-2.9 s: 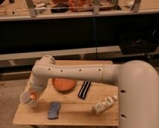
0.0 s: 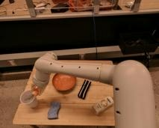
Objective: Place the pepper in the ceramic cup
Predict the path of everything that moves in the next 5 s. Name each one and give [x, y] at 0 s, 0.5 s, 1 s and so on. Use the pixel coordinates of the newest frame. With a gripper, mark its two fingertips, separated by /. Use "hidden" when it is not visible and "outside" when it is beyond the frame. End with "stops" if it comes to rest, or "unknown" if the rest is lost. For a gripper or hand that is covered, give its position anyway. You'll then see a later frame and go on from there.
orange pepper: [36, 91] [36, 91] [37, 91] [37, 90] [37, 90] [37, 90] [37, 89] [35, 90] [31, 90] [27, 91] [25, 92]
robot's right gripper: [37, 96]/[32, 93] [37, 96]/[32, 93] [38, 95]/[32, 92] [37, 94]/[33, 92] [37, 94]/[34, 92] [37, 93]/[34, 92] [38, 94]/[34, 91] [32, 93]/[31, 92] [31, 92]/[29, 92] [26, 94]/[24, 93] [25, 95]/[24, 95]

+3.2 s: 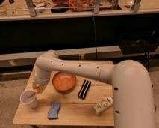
orange pepper: [37, 89] [33, 90] [30, 90] [26, 91] [25, 92] [25, 93] [25, 93] [25, 94] [26, 94] [27, 95] [28, 96]
robot's right gripper: [37, 93]/[35, 92] [31, 93]/[30, 92] [29, 92]/[27, 92] [25, 95]/[23, 94] [25, 96]/[24, 95] [25, 96]/[24, 95] [25, 96]/[24, 96] [25, 97]/[23, 96] [32, 98]/[18, 94] [35, 99]/[15, 94] [35, 98]/[15, 94]

